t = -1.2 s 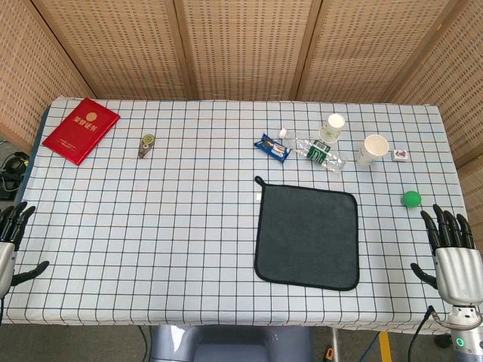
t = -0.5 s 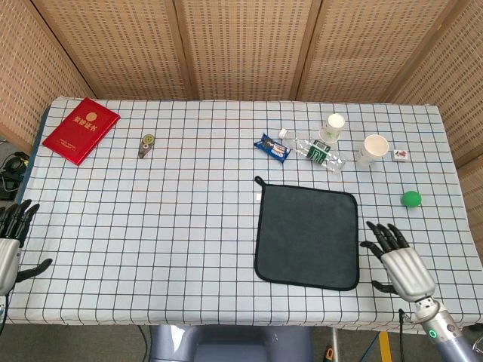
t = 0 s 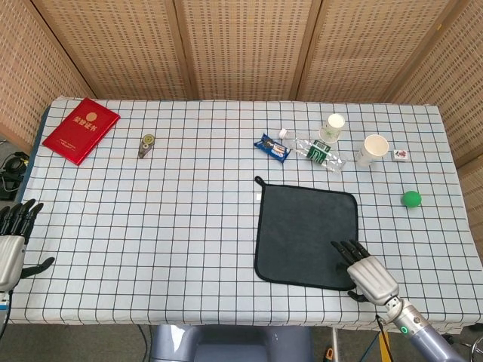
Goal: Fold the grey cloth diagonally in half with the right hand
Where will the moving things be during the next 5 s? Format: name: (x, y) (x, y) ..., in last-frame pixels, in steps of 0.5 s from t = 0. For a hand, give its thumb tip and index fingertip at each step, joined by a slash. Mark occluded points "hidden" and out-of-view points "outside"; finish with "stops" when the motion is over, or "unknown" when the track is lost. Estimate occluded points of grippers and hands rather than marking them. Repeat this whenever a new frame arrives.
grey cloth with yellow underside: (306, 236) (306, 236) (306, 236) (306, 236) (306, 236) (305, 234) (301, 229) (298, 225) (296, 222) stops
left robot hand: (53, 259)/(42, 204) (54, 259)/(43, 204) (54, 259)/(43, 204) (53, 259)/(43, 204) (54, 259)/(43, 204) (52, 258)/(41, 203) (50, 256)/(37, 201) (49, 254)/(35, 200) (47, 252)/(32, 198) (44, 251)/(30, 197) (43, 251)/(27, 197)
right robot hand: (349, 293)/(333, 243) (349, 294)/(331, 248) (348, 292)/(332, 248) (347, 286)/(332, 246) (345, 283)/(330, 243) (338, 266)/(326, 226) (321, 232)/(314, 211) (301, 216)/(294, 200) (288, 208)/(280, 192) (283, 203)/(274, 188) (279, 200)/(269, 186)

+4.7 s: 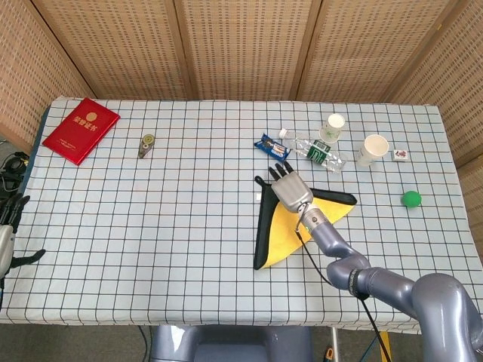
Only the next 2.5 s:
right robot hand: (282, 202)/(273, 187) (277, 199)/(267, 185) (275, 197)/(263, 183) (270, 194)/(259, 175) (291, 199)/(278, 166) (329, 210)/(311, 164)

